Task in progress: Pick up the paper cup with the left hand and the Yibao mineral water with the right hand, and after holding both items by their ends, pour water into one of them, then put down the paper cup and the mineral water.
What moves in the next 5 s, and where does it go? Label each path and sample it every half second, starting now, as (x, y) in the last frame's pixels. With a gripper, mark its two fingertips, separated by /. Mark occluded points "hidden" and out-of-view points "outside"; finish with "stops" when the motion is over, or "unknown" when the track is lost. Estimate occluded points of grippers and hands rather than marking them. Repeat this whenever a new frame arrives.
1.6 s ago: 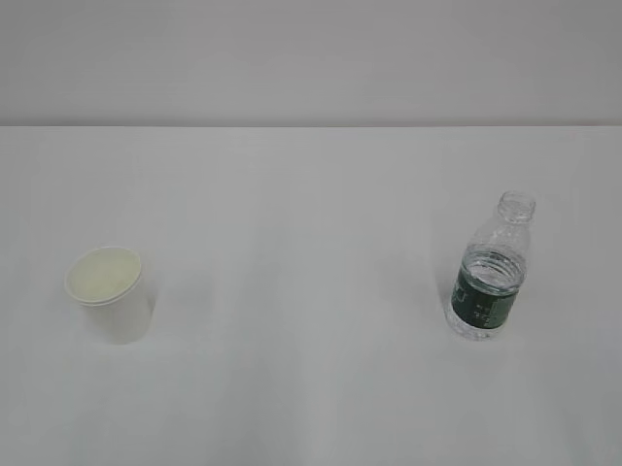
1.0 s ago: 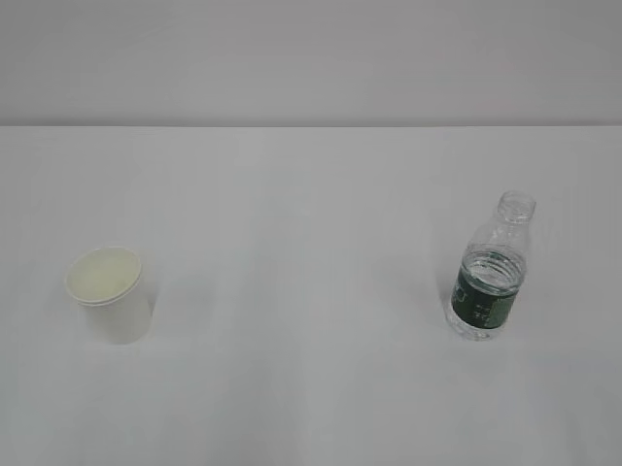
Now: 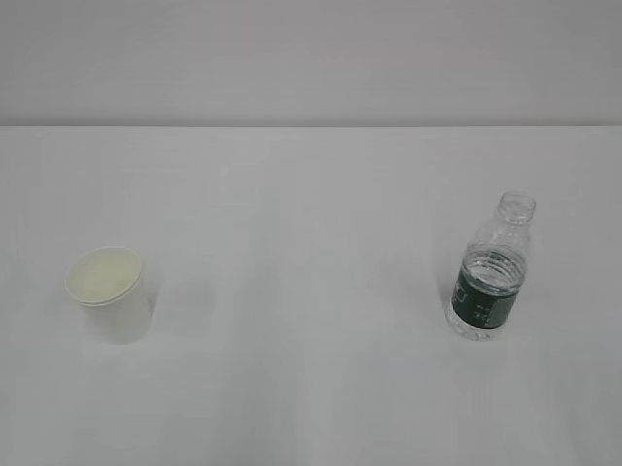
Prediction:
robot's left gripper: outside outside outside outside outside outside outside outside outside/(16, 280) outside/(26, 298) (17, 325)/(72, 332)
robot's right gripper: outside outside outside outside outside outside outside outside (564, 304)/(619, 292) (563, 288)/(620, 275) (528, 322)/(579, 310)

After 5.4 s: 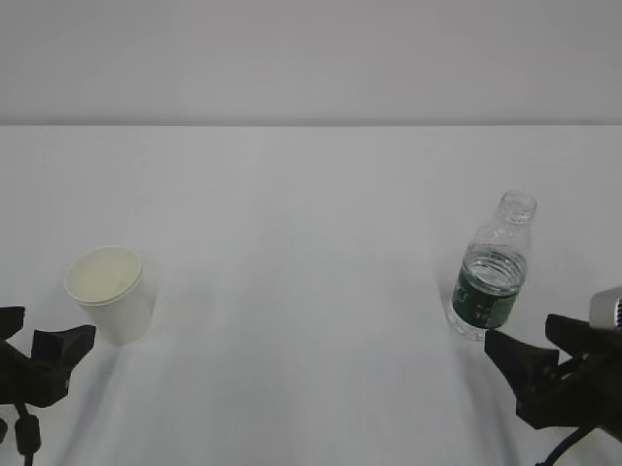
white paper cup: (110, 294) (110, 294) (110, 294) (110, 294) (110, 294) (111, 293) (114, 292) (122, 293) (139, 296) stops
robot's left gripper: (27, 317)/(85, 330) (41, 324)/(102, 343) (65, 330)/(123, 342) (75, 354)/(131, 366) (76, 344)/(130, 353) (91, 320)/(142, 327) (98, 315)/(148, 321) (101, 310)/(144, 315) (130, 315)/(167, 324) stops
robot's right gripper: (494, 338)/(545, 323) (490, 364)/(542, 350) (490, 364)/(542, 349) (490, 363)/(542, 349) (490, 363)/(542, 349) (490, 363)/(542, 349) (489, 364)/(540, 349) (488, 365)/(539, 349) (488, 365)/(539, 349) (484, 355)/(535, 337) (481, 328)/(532, 309)

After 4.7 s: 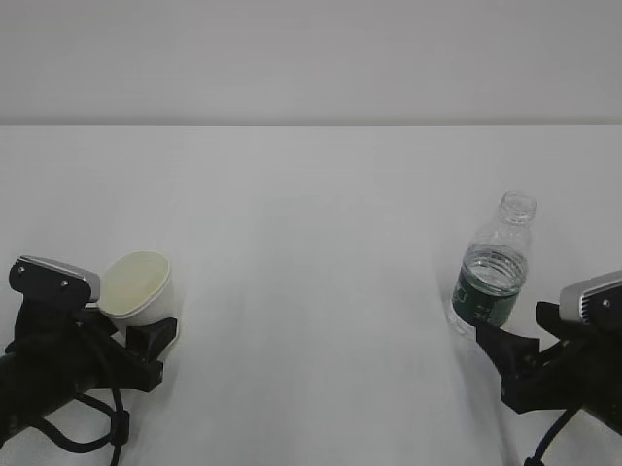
white paper cup: (140, 298) (139, 293) (138, 289) (142, 288) (154, 268) (186, 285) (209, 267) (229, 259) (246, 260) (266, 262) (291, 266)
clear water bottle with green label: (491, 269) (491, 269) (491, 269) (491, 268) (481, 271) (480, 259) (475, 229) (464, 212) (449, 207) (436, 203) (433, 198)
robot's left gripper: (133, 316)/(167, 327) (133, 316)/(167, 326) (132, 303)/(167, 314) (137, 305)/(171, 316) (154, 282)/(186, 296) (191, 298)/(218, 319) (214, 299)/(239, 322) (224, 271)/(248, 296) (242, 273)/(263, 300) (278, 283)/(296, 313) (298, 270)/(316, 300)
robot's right gripper: (483, 335)/(535, 318) (470, 336)/(519, 318) (458, 312)/(506, 297) (453, 307)/(501, 292) (450, 309)/(487, 296) (444, 302)/(480, 284) (446, 288)/(482, 263) (435, 259)/(466, 226) (432, 242)/(456, 202) (427, 252)/(446, 209) (430, 234)/(445, 189)

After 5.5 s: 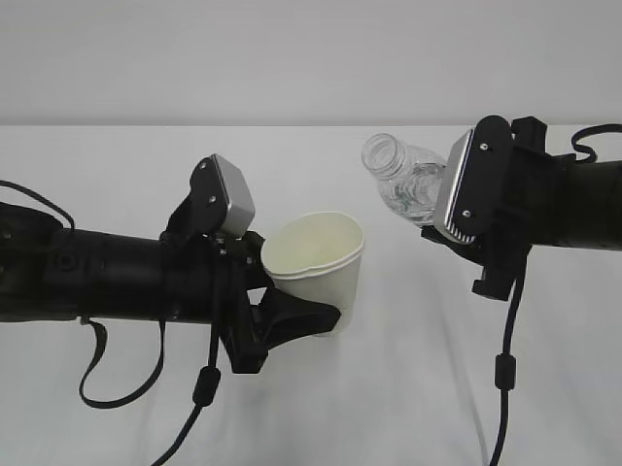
white paper cup: (315, 271) (330, 279) (334, 288) (339, 299) (345, 314) (347, 308) (347, 302) (346, 306) (346, 313) (346, 318) (346, 321)
clear water bottle with green label: (431, 194) (428, 199) (427, 190) (429, 198) (430, 207) (429, 210) (426, 200) (425, 190) stops
robot's left gripper: (312, 280)/(328, 312) (327, 290)/(343, 323) (329, 293)/(345, 326) (339, 307)/(351, 343) (345, 318)/(356, 356) (344, 305)/(355, 342) (343, 305)/(354, 341) (342, 309)/(353, 345) (341, 315)/(351, 351) (339, 323)/(348, 360) (339, 325)/(347, 363)
robot's right gripper: (431, 231)/(442, 185) (431, 238)/(438, 190) (430, 220)/(431, 172) (432, 224)/(430, 175) (435, 230)/(428, 181) (436, 230)/(425, 183) (436, 217)/(423, 170) (437, 205)/(422, 160) (437, 194)/(421, 149) (439, 195)/(421, 152) (439, 189)/(420, 145)

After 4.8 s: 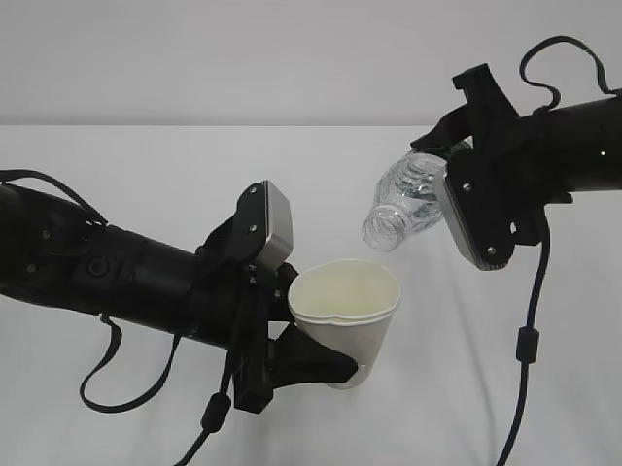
clear water bottle with green label: (425, 185) (425, 187) (425, 190) (413, 190) (412, 191) (412, 193) (412, 195) (412, 195) (406, 199) stops
robot's right gripper: (438, 191)/(420, 147) (439, 190)/(420, 147) (441, 191)/(420, 149) (430, 190)/(408, 149) (431, 188)/(409, 147) (432, 189)/(409, 148) (433, 189)/(409, 149) (434, 189)/(409, 150) (426, 190)/(400, 152) stops

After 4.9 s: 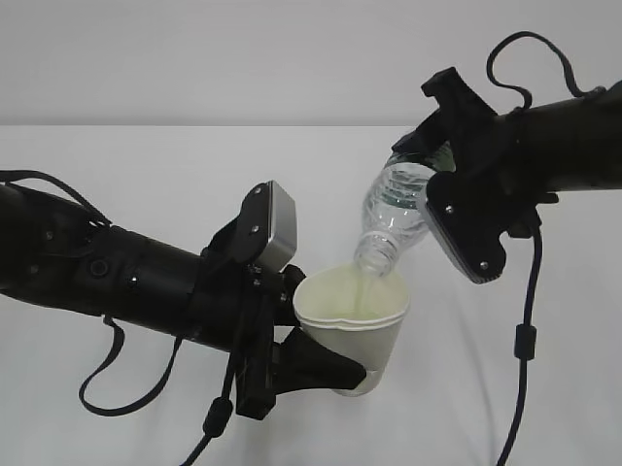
white paper cup: (352, 325) (349, 305) (329, 273) (293, 237) (231, 203) (188, 183) (146, 178) (104, 176) (80, 191) (87, 206) (93, 218)
clear water bottle with green label: (405, 196) (406, 187) (398, 164) (388, 136) (428, 106) (463, 94) (477, 115) (489, 139) (494, 166) (495, 188) (492, 194)
robot's left gripper: (349, 329)/(356, 367) (346, 310)/(358, 344) (331, 280)/(347, 308) (287, 247)/(305, 268) (228, 217)/(248, 231) (185, 196)/(207, 206) (130, 179)/(154, 185) (99, 191)/(125, 193) (75, 217)/(103, 218) (83, 225)/(111, 227) (87, 235)/(114, 237)
robot's right gripper: (428, 189)/(403, 150) (425, 191)/(405, 148) (418, 194)/(411, 146) (399, 187)/(413, 147) (414, 168)/(438, 138) (444, 146)/(473, 129) (439, 162)/(470, 151) (460, 179)/(493, 171) (464, 203)/(498, 198) (463, 228)/(499, 224) (463, 232)/(498, 228)

